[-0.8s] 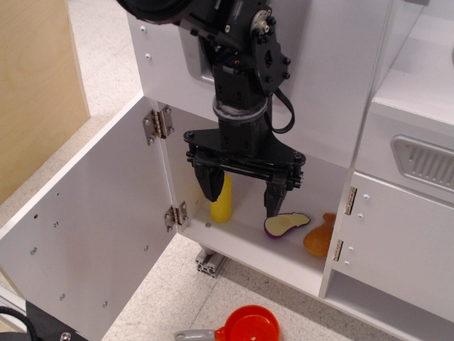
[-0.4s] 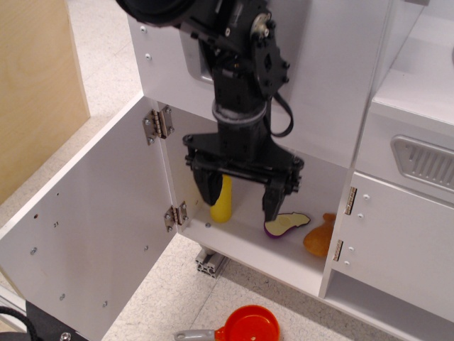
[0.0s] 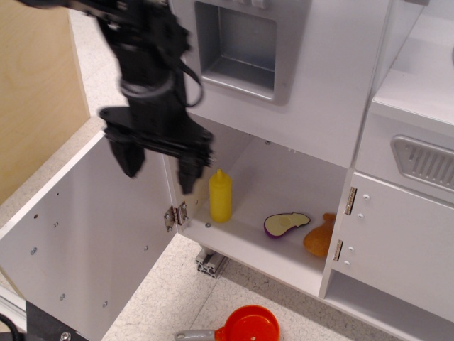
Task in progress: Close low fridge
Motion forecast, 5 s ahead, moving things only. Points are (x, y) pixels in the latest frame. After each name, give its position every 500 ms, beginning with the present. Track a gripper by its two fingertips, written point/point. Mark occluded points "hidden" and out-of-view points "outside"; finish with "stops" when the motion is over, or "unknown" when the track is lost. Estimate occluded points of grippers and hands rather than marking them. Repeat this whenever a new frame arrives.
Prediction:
white lower fridge door: (96, 217) (96, 217) (96, 217) (98, 220) (148, 231) (204, 236) (225, 223) (224, 224) (236, 214) (244, 206) (247, 201)
black gripper: (132, 177)/(187, 194) (55, 137)/(101, 156) (51, 153)/(93, 171) (63, 169)/(112, 189) (110, 181)/(160, 197) (147, 191)/(197, 204) (135, 197)/(184, 214) (155, 216)/(202, 232) (189, 226)/(235, 238) (215, 224)/(261, 233) (229, 217)/(274, 225)

